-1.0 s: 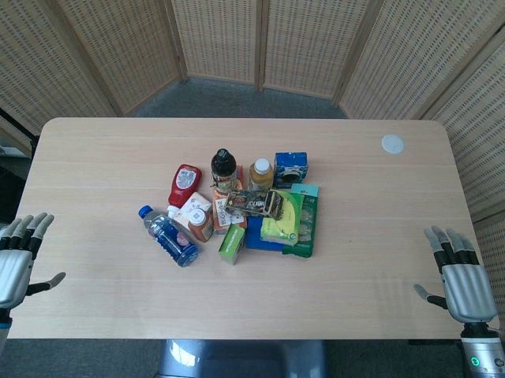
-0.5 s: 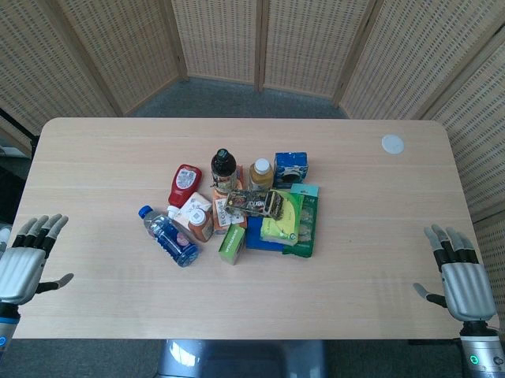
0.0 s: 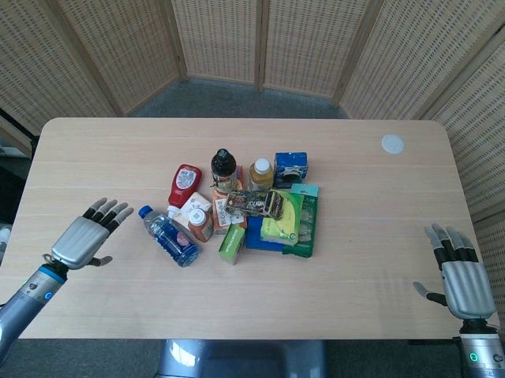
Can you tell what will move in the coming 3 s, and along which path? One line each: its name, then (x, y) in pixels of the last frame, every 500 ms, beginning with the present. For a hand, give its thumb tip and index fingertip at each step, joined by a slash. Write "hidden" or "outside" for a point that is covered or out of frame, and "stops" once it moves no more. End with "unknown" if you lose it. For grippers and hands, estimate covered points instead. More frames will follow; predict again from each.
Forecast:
blue-capped water bottle: (170, 238) (170, 238) (170, 238) (170, 238) (170, 238) (166, 237) (161, 221)
left robot hand: (110, 258)/(132, 209) (137, 261)/(164, 220) (151, 263)/(181, 225) (157, 260)/(185, 225) (160, 255)/(186, 224) (159, 248)/(181, 225) (153, 234)/(177, 207)

